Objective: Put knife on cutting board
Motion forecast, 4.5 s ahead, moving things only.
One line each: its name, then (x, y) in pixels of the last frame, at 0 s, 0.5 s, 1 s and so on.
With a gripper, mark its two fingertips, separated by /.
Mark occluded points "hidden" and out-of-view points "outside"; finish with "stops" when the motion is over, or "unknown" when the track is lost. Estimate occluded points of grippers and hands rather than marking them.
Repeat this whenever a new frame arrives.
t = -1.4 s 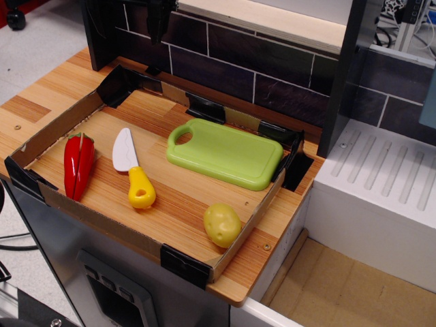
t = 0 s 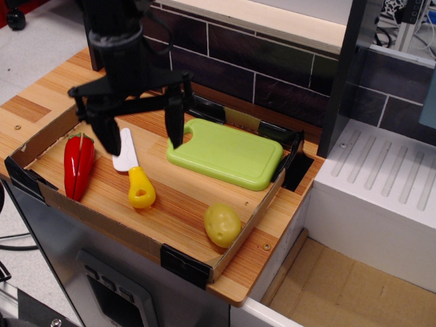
toy knife with yellow handle and white blade: (133, 169) (133, 169) (133, 169) (133, 169) (137, 156) (147, 125) (156, 94) (182, 105) (198, 120) (212, 135)
black robot gripper: (116, 155)/(176, 147) (120, 179)/(178, 171) (116, 200)/(172, 193) (121, 194)/(160, 188) (128, 178)/(157, 172) (138, 148)/(167, 140) (149, 118)/(177, 107) (183, 122)/(204, 110) (194, 130)/(225, 115) (200, 139)/(244, 121)

